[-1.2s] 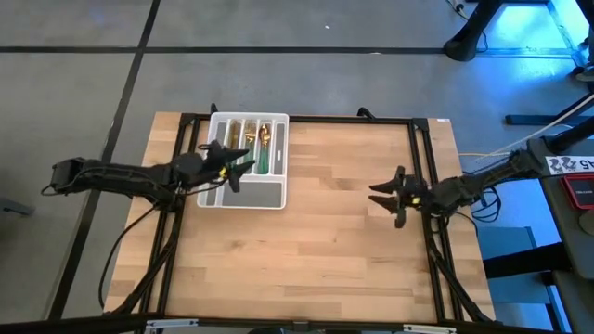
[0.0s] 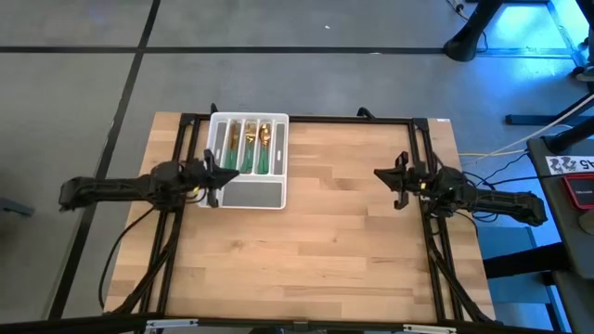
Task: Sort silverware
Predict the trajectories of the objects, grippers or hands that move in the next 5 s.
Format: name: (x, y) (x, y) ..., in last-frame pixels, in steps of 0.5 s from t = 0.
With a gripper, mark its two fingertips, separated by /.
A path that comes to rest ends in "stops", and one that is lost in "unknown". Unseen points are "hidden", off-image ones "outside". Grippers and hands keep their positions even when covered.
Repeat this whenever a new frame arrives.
robot's left gripper: (239, 172)/(239, 172) (239, 191)/(239, 191) (235, 181)/(235, 181) stops
robot's right gripper: (374, 171)/(374, 171) (369, 187)/(369, 187) (368, 182)/(369, 181) (368, 182)/(369, 181) (368, 182)/(368, 181) (373, 178)/(373, 177) (372, 182)/(372, 181) stops

